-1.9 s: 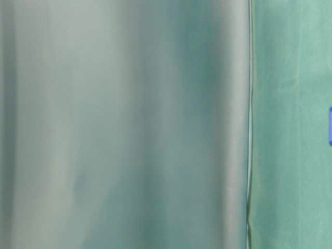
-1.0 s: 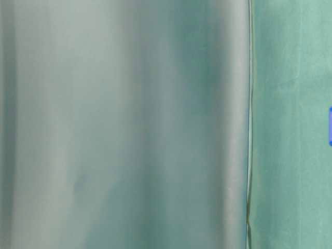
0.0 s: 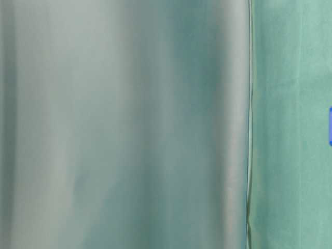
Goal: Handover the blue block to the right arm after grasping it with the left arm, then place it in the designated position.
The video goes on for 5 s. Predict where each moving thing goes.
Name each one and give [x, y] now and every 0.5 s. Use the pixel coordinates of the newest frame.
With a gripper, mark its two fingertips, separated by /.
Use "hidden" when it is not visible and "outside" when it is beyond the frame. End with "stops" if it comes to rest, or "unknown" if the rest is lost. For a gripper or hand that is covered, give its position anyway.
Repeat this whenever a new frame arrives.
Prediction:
left gripper: outside [62, 178]/[79, 168] [80, 117]/[94, 119] [132, 128]/[133, 126] [136, 131]/[137, 131] [140, 135]/[141, 135] [142, 137]/[144, 138] [144, 139]/[145, 139] [194, 143]/[187, 140] [280, 138]/[259, 136] [331, 135]/[320, 130]

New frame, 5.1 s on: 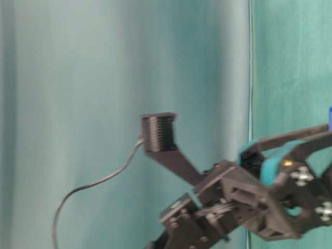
blue block: [330, 126] [330, 126] [330, 126] [327, 127] [242, 130] [143, 134] [97, 144] [74, 149] [74, 149] [71, 150] [65, 153]
left gripper: [331, 137]/[331, 128] [331, 140]/[331, 130] [331, 144]/[331, 133] [331, 145]/[330, 136] [258, 138]/[256, 135] [167, 134]/[167, 135] [117, 141]/[123, 142] [93, 145]/[101, 146] [93, 146]/[102, 146] [90, 146]/[99, 147] [84, 148]/[92, 148]

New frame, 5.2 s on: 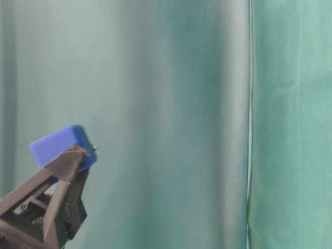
blue block: [63, 154] [38, 169] [32, 172] [33, 172] [34, 172] [35, 173] [35, 173] [35, 173] [36, 173] stops
left gripper: [81, 148]/[90, 148] [49, 161]/[65, 159] [42, 164]/[59, 161] [43, 164]/[60, 161] [45, 164]/[61, 161] [47, 164]/[63, 161] [48, 164]/[64, 162] stops
right gripper: outside outside outside outside outside outside outside outside outside [55, 37]/[0, 39] [58, 89]/[0, 93]

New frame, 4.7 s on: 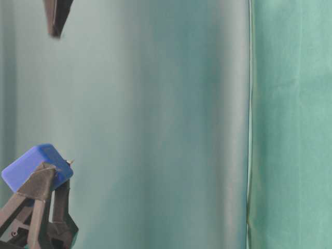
blue block: [37, 173] [39, 173] [40, 174] [42, 175] [44, 174] [43, 153] [41, 127] [36, 112] [34, 106] [39, 98] [47, 91]
left gripper: [50, 164]/[65, 162] [51, 165]/[67, 163] [52, 166]/[68, 164] [55, 167]/[70, 165] [58, 167]/[73, 165] [53, 185]/[70, 177] [46, 207]/[66, 192] [46, 211]/[67, 195] stops
right gripper: [55, 37]/[0, 39] [60, 126]/[1, 132] [65, 184]/[5, 194] [71, 192]/[13, 203] [73, 191]/[17, 202] [70, 168]/[17, 180] [66, 139]/[15, 151] [48, 125]/[11, 137] [27, 122]/[11, 132] [22, 117]/[21, 125] [26, 114]/[36, 118]

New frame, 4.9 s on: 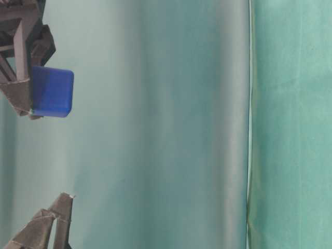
blue block: [47, 91] [47, 91] [47, 91] [48, 91] [52, 90] [87, 70] [115, 51] [140, 53] [173, 65] [206, 78] [275, 110]
right gripper: [26, 114]/[36, 118] [26, 114]/[37, 118] [26, 114]/[37, 118] [27, 114]/[37, 118] [31, 113]/[41, 116] [74, 96]/[77, 100] [108, 77]/[106, 82] [136, 79]/[132, 85] [173, 92]/[165, 97] [209, 105]/[198, 109] [281, 135]/[267, 140]

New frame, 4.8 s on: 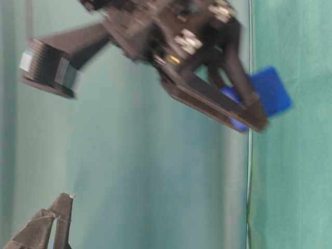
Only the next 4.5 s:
blue block: [257, 99] [300, 127] [327, 145] [328, 144] [329, 139] [331, 114] stops
left gripper: [48, 211]/[68, 195] [48, 211]/[68, 195] [48, 211]/[68, 195] [51, 209]/[70, 193] [57, 206]/[76, 191] stops
right gripper: [264, 127]/[245, 130] [305, 145]/[298, 155] [331, 156]/[331, 170] [331, 155]/[331, 169] [331, 153]/[331, 168] [317, 149]/[314, 162] [224, 148]/[209, 145] [131, 113]/[129, 114] [86, 96]/[89, 98] [76, 87]/[84, 94]

